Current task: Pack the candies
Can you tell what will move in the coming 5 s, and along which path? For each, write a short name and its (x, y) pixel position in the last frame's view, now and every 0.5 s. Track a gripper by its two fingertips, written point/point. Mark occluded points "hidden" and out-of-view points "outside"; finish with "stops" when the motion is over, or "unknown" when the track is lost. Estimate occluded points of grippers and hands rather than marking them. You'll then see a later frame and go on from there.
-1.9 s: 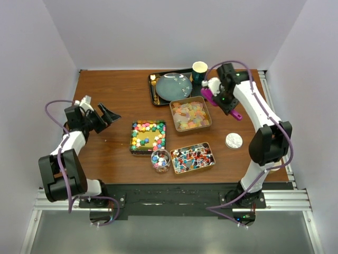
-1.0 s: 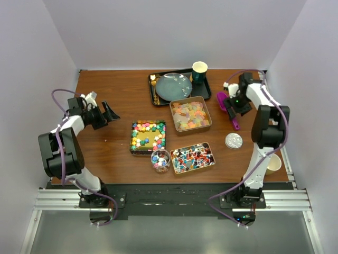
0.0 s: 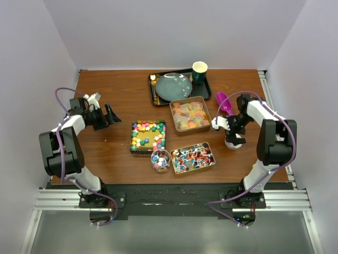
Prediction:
round silver jar lid: (233, 141) (234, 141) (238, 144) (238, 144) (238, 145) (238, 145) (238, 145) (238, 148) (237, 148) (203, 130) (173, 145)
robot's left gripper: (109, 125)/(120, 121) (107, 127)/(120, 123) (108, 128)/(120, 124) (108, 129)/(120, 125) (108, 129)/(121, 125) (108, 129)/(121, 125) (110, 129)/(122, 125) (111, 130)/(122, 125) (111, 129)/(122, 125) (115, 132)/(126, 127) (111, 122)/(122, 118)
robot's right gripper: (234, 145)/(230, 130) (234, 146)/(229, 131) (237, 149)/(231, 135) (237, 146)/(233, 130) (240, 149)/(236, 133) (240, 149)/(236, 134) (240, 151)/(238, 137) (240, 157)/(238, 141) (239, 154)/(238, 140) (207, 134)/(202, 118) (173, 148)/(164, 135)

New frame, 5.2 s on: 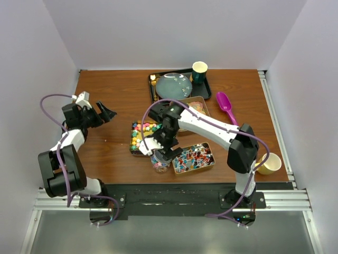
square tin of colourful star candies: (148, 137) (148, 137) (148, 137) (148, 137) (148, 137) (148, 137) (148, 137) (148, 137) (149, 136) (151, 127) (151, 124)
rectangular tin of lollipops: (192, 158) (192, 158) (192, 158) (192, 158) (192, 158) (192, 158) (192, 158) (192, 158) (192, 157) (189, 147) (189, 144)
robot's left gripper: (104, 118)/(115, 113) (99, 113)/(110, 109) (98, 111)/(110, 108) (97, 108)/(109, 105) (100, 102)/(112, 103) (127, 124)/(135, 139) (150, 148)/(151, 151) (149, 147)/(149, 147) (147, 154)/(147, 154) (149, 145)/(149, 145) (141, 138)/(148, 138)
robot's right gripper: (171, 159)/(159, 147) (169, 161)/(156, 150) (168, 164)/(156, 153) (169, 166)/(157, 152) (177, 158)/(168, 141) (198, 131)/(202, 112) (200, 126)/(209, 110) (200, 144)/(200, 144) (185, 150)/(185, 150) (186, 141)/(186, 141) (184, 131)/(184, 131)

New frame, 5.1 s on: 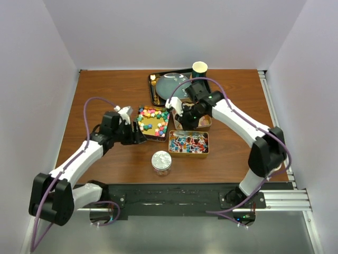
round silver jar lid: (162, 160) (162, 160) (168, 159) (176, 157) (178, 157) (181, 158) (186, 159) (190, 160) (191, 160) stops
glass jar of candies: (162, 164) (162, 164) (168, 162) (176, 161) (178, 161) (181, 162) (185, 163) (189, 164) (191, 164) stops
robot's left gripper: (137, 140)/(146, 139) (141, 174)/(148, 169) (154, 165)/(158, 164) (157, 165)/(166, 174) (166, 159)/(173, 172) (174, 161)/(180, 176) (179, 158)/(185, 175) (186, 159)/(192, 176) (190, 159)/(195, 175) stops
robot's right gripper: (184, 130)/(184, 128) (186, 132)/(187, 127) (186, 133)/(187, 129) (189, 133)/(192, 125) (191, 132)/(199, 119) (192, 138)/(198, 125) (203, 153)/(203, 137) (207, 162)/(202, 146) (199, 167)/(193, 151) (202, 169)/(196, 152) (206, 172)/(202, 154)

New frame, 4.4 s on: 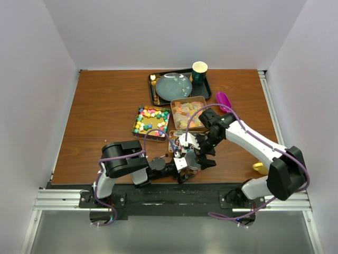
round silver jar lid: (192, 160) (192, 160) (193, 160) (193, 160) (195, 159) (195, 159) (195, 158) (201, 169) (213, 189) stops
glass jar of candies: (192, 164) (192, 164) (192, 164) (193, 163) (194, 163) (194, 162) (194, 163) (195, 162) (196, 161) (191, 161) (182, 161)
robot's left gripper: (190, 158)/(195, 174) (190, 158)/(195, 174) (190, 159)/(195, 174) (190, 158)/(195, 174) (190, 158)/(196, 173) (191, 157)/(197, 173) (191, 157)/(197, 172) (192, 155)/(198, 170) (192, 155)/(198, 170) (183, 157)/(190, 171) (177, 158)/(183, 173)
robot's right gripper: (201, 169)/(195, 152) (206, 172)/(202, 155) (201, 166)/(197, 148) (200, 169)/(195, 152) (212, 177)/(208, 158) (203, 164)/(199, 146) (202, 166)/(195, 149) (211, 176)/(204, 158) (212, 176)/(207, 156) (221, 178)/(219, 159) (221, 182)/(216, 162)

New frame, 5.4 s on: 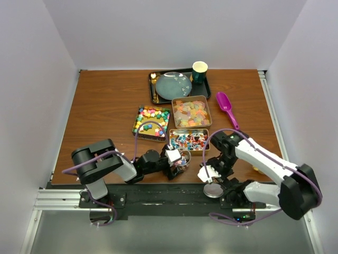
round silver jar lid: (213, 190) (213, 190) (213, 190) (213, 190) (211, 182) (208, 171) (206, 160) (195, 153) (189, 153) (186, 156) (186, 157)
robot's right gripper: (224, 189)/(209, 175) (223, 190)/(205, 181) (222, 193)/(203, 186) (221, 195)/(202, 191) (218, 192)/(200, 190) (215, 183)/(197, 176) (212, 170)/(199, 156) (197, 160)/(189, 145) (191, 162)/(183, 147) (186, 166)/(179, 149) (185, 162)/(182, 145)

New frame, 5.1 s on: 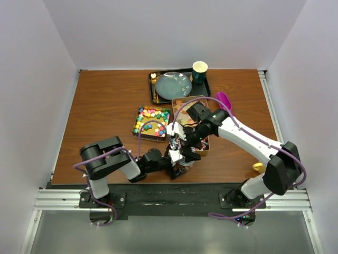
round silver jar lid: (186, 158) (187, 157) (188, 157) (189, 157) (189, 158) (190, 158) (190, 158) stops
glass jar of candies: (185, 161) (186, 161) (187, 161) (188, 161) (188, 161) (189, 161) (190, 161) stops
robot's left gripper: (181, 155)/(186, 170) (181, 155)/(187, 170) (182, 155)/(187, 170) (182, 155)/(188, 170) (183, 156)/(189, 171) (184, 156)/(190, 171) (186, 156)/(190, 171) stops
robot's right gripper: (186, 161)/(183, 144) (185, 154)/(185, 150) (179, 155)/(178, 154) (184, 156)/(184, 155) (187, 161)/(187, 161) (202, 160)/(197, 142) (199, 162)/(189, 147) (198, 164)/(188, 148) (190, 166)/(185, 149) (192, 158)/(191, 141) (197, 159)/(192, 141)

